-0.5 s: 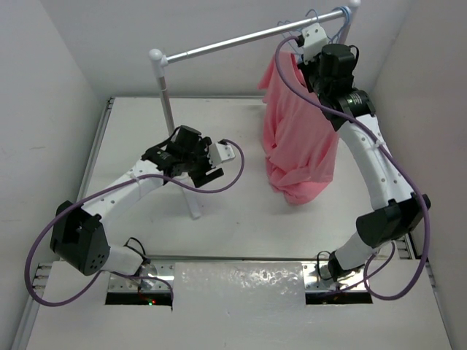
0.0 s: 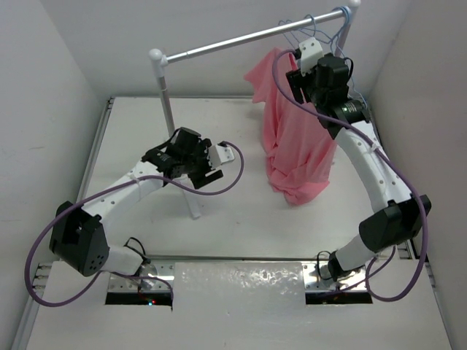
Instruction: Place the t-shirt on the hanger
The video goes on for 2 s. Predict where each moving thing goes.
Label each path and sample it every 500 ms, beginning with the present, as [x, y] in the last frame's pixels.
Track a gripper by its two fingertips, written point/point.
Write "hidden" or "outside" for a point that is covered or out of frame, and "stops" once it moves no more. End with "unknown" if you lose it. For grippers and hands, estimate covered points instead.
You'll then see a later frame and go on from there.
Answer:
robot's left gripper: [204, 161]/[211, 180] [198, 159]/[206, 178] [189, 190]/[195, 210] [193, 201]/[196, 221] [193, 201]/[196, 221]
robot's right gripper: [301, 86]/[325, 76] [320, 98]/[358, 87] [276, 190]/[296, 180] [285, 195]/[308, 191] [288, 194]/[311, 191]

